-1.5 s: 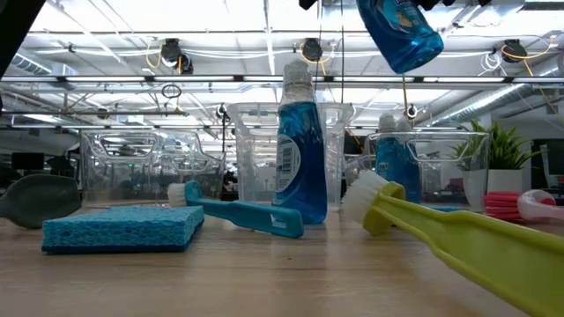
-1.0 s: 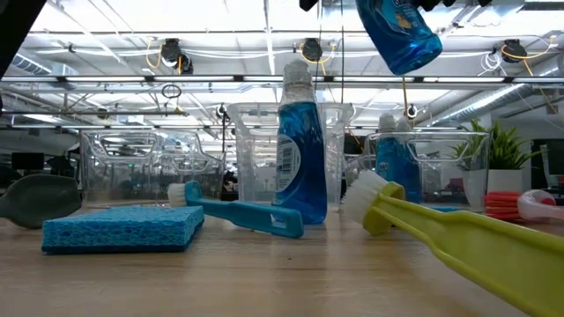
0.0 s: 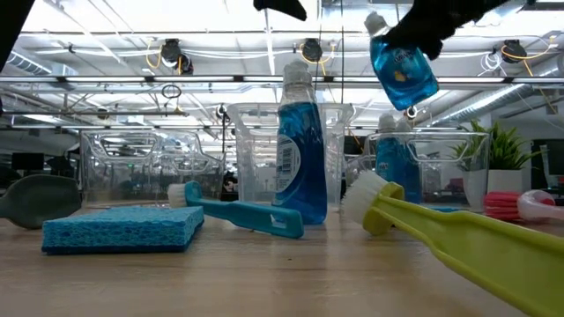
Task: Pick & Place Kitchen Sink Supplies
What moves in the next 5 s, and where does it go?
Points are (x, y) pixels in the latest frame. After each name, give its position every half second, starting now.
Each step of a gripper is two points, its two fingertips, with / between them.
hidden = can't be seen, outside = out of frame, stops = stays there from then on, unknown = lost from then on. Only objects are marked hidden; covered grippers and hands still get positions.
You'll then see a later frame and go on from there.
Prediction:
blue dish soap bottle: (400, 65) (400, 86) (399, 107) (394, 124) (392, 138) (389, 150) (387, 154) (392, 155) (400, 156) (409, 157) (411, 157)
robot's right gripper: (381, 41)/(383, 51) (386, 52)/(386, 63) (389, 79)/(389, 89) (380, 97)/(382, 105) (375, 109)/(378, 117) (371, 122)/(375, 130) (369, 125)/(374, 134) (369, 122)/(373, 134) (368, 114)/(371, 126) (378, 114)/(381, 127) (393, 116)/(394, 128)

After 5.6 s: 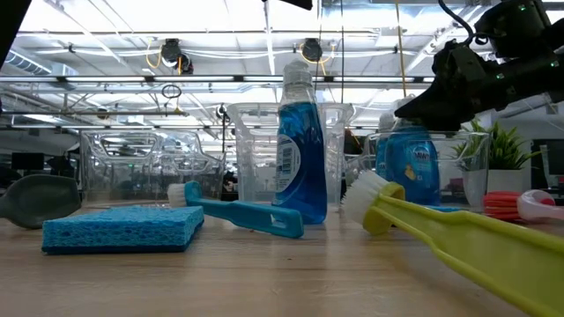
blue dish soap bottle: (412, 157) (405, 152) (398, 145) (390, 146) (387, 152) (387, 155) (392, 157) (404, 158) stops
robot's left gripper: (310, 6)/outside (311, 5)/outside (310, 5)/outside (311, 4)/outside (311, 5)/outside (311, 4)/outside (311, 5)/outside (311, 4)/outside (311, 5)/outside (305, 6)/outside outside
robot's right gripper: (395, 111)/(396, 119) (391, 101)/(392, 109) (388, 96)/(392, 103) (375, 99)/(382, 104) (371, 108)/(380, 113) (370, 113)/(379, 118) (366, 107)/(376, 114) (366, 100)/(376, 108) (367, 81)/(376, 90) outside/(381, 18) outside

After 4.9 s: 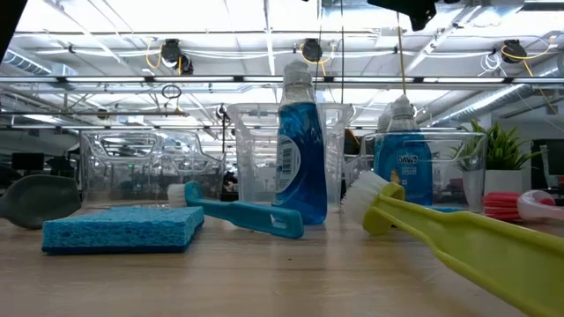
blue dish soap bottle: (300, 150) (300, 150) (300, 150) (300, 150) (300, 150) (300, 150) (300, 150) (293, 122) (314, 19) (366, 17) (419, 15)
robot's left gripper: outside outside outside (163, 10)/outside (156, 17)/outside stops
robot's right gripper: outside outside outside/(319, 19) (296, 18)/(305, 41) (289, 48)/(301, 67) (281, 71)/(295, 88) (283, 75)/(294, 89) (281, 51)/(290, 63) outside outside outside

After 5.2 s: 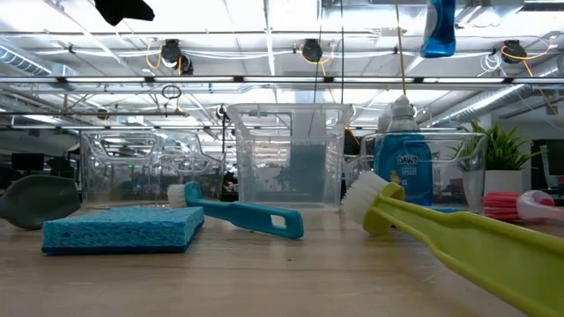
blue dish soap bottle: (440, 14) (441, 45) (442, 76) (438, 95) (434, 116) (435, 138) (435, 149) (435, 160) stops
robot's right gripper: outside outside (435, 23)/(442, 28) (431, 48)/(438, 53) (423, 64)/(430, 68) (420, 97)/(427, 101) (419, 110)/(426, 114) (416, 106)/(426, 113) (412, 78)/(420, 85) (410, 29)/(416, 39) (410, 1)/(412, 16)

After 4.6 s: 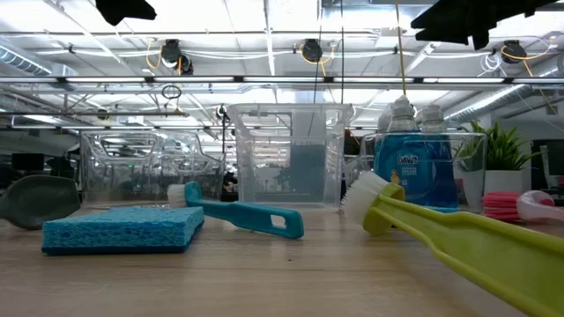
robot's left gripper: (158, 16)/outside (158, 17)/outside outside (129, 5)/outside (122, 35)/outside (118, 33)/outside (117, 32)/outside (118, 34)/outside (117, 33)/outside (117, 37)/outside (113, 43)/(77, 7)
robot's right gripper: (411, 26)/(416, 36) outside/(410, 4) outside outside outside outside outside outside outside (548, 33)/outside outside

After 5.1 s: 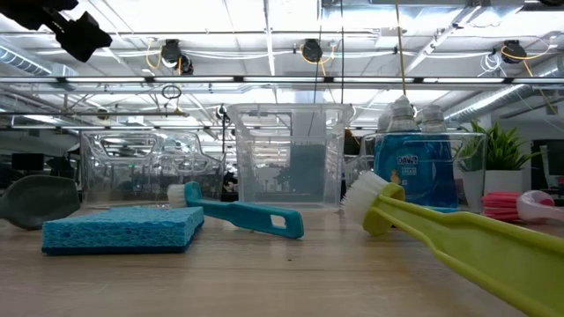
pink dish brush: (525, 207) (525, 207) (525, 207) (525, 207) (525, 207) (525, 207) (525, 207) (525, 207) (525, 207) (532, 206) (537, 205)
robot's right gripper: outside outside outside outside outside outside outside (545, 111)/outside (521, 172)/outside (547, 205)/outside (562, 219)/outside

